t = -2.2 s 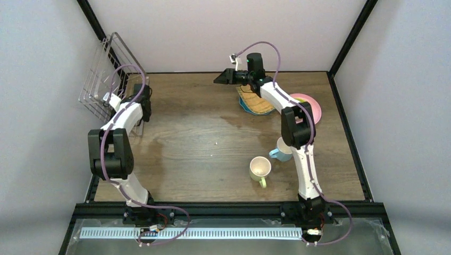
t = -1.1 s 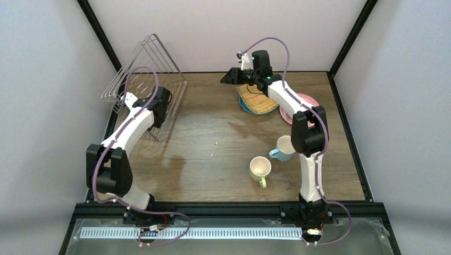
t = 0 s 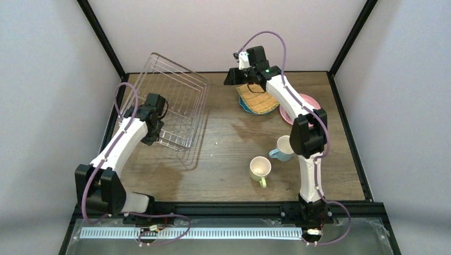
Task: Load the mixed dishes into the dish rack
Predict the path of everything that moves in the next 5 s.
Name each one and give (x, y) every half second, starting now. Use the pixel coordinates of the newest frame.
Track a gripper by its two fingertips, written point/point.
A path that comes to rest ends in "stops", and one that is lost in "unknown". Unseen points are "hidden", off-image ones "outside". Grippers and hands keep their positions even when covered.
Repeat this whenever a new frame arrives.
wire dish rack: (169, 104) (178, 107) (187, 113) (193, 117) (197, 118) (200, 119) (201, 117) (201, 114) (202, 114) (206, 118) (206, 118)
left gripper: (154, 142)/(152, 139) (163, 144)/(163, 140) (177, 147)/(177, 144) (186, 150)/(186, 147) (191, 151)/(191, 147) (194, 148)/(194, 145) (193, 136)/(192, 131) (191, 124)/(189, 118) (188, 114)/(186, 107) (183, 111)/(180, 105) (180, 110)/(178, 103)
right gripper: (224, 85)/(225, 82) (224, 88)/(225, 85) (223, 93)/(223, 89) (224, 98)/(224, 95) (225, 103)/(225, 99) (226, 105)/(226, 102) (228, 107)/(226, 104) (229, 109)/(227, 106) (231, 111)/(228, 108) (235, 116)/(233, 113) (231, 102)/(229, 99)

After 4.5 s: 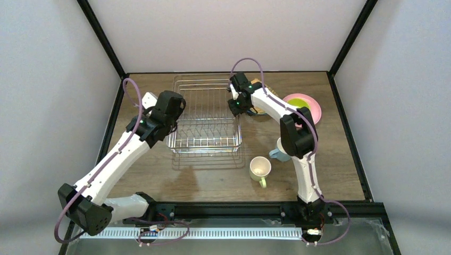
left gripper: (183, 111)/(180, 105) (180, 110)/(178, 103) (182, 103)/(180, 96) (192, 95)/(190, 90) (201, 97)/(200, 92) (208, 95)/(207, 92) (213, 94)/(212, 90) (215, 94)/(214, 90) stops
right gripper: (235, 116)/(233, 113) (231, 102)/(229, 99) (236, 82)/(236, 79) (252, 73)/(252, 70) (264, 85)/(264, 81) (270, 87)/(270, 83) (272, 93)/(272, 89) (272, 96)/(271, 93) stops

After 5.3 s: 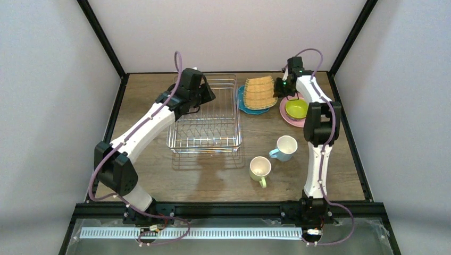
woven bamboo tray: (259, 93) (262, 93) (263, 94) (264, 96) (264, 97) (264, 92) (263, 87) (258, 78) (247, 83) (238, 87) (234, 88)
left gripper: (216, 98)/(214, 94) (216, 101)/(214, 97) (217, 101)/(215, 97) (218, 101)/(216, 98) (219, 101)/(218, 98) (221, 101)/(220, 97) (225, 100)/(223, 97) (231, 99)/(229, 96) stops
right gripper: (274, 97)/(273, 94) (276, 96)/(276, 93) (277, 96)/(276, 93) (277, 95)/(277, 92) (277, 95)/(277, 92) (276, 89)/(276, 86) (276, 84)/(276, 81) (273, 78)/(273, 75) (261, 81)/(262, 79) (252, 85)/(253, 83) (250, 86)/(251, 84)

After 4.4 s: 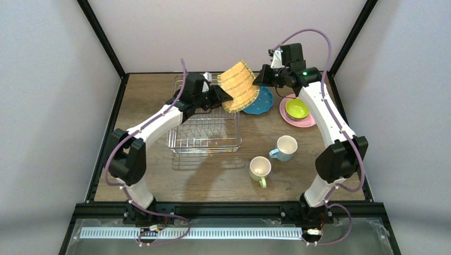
woven bamboo tray: (238, 87) (235, 88) (232, 88) (229, 88) (225, 89) (215, 87) (197, 82) (179, 76) (169, 76) (172, 82) (175, 83)
left gripper: (233, 99)/(231, 97) (231, 99)/(230, 96) (230, 99)/(228, 96) (227, 99)/(225, 96) (222, 98)/(220, 96) (212, 97)/(211, 95) (196, 94)/(197, 93) (181, 91)/(183, 90) (172, 92)/(175, 92) (173, 97)/(176, 96) (174, 98)/(177, 98)
right gripper: (252, 85)/(253, 82) (250, 86)/(251, 84) (248, 87)/(249, 85) (246, 90)/(246, 88) (243, 92)/(243, 90) (242, 93)/(242, 90) (243, 95)/(244, 92) (244, 96)/(245, 93) (245, 98)/(246, 96) (245, 101)/(245, 98) (245, 102)/(246, 99)

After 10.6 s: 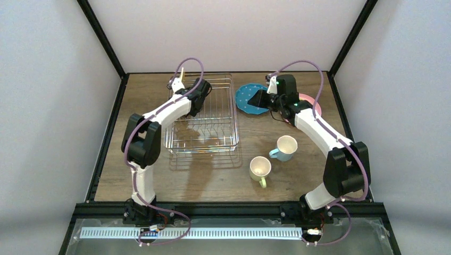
woven bamboo tray: (181, 87) (181, 87) (181, 86) (181, 85) (180, 84) (179, 84) (179, 84) (179, 88) (181, 95) (182, 99) (182, 99)
right gripper: (247, 104)/(248, 101) (247, 104)/(247, 102) (246, 105)/(247, 102) (245, 103)/(246, 100) (243, 102)/(244, 100) (241, 102)/(242, 99) (240, 102)/(241, 99) (240, 102)/(240, 99) (240, 102)/(240, 99) (239, 102)/(240, 99) (235, 101)/(235, 98)

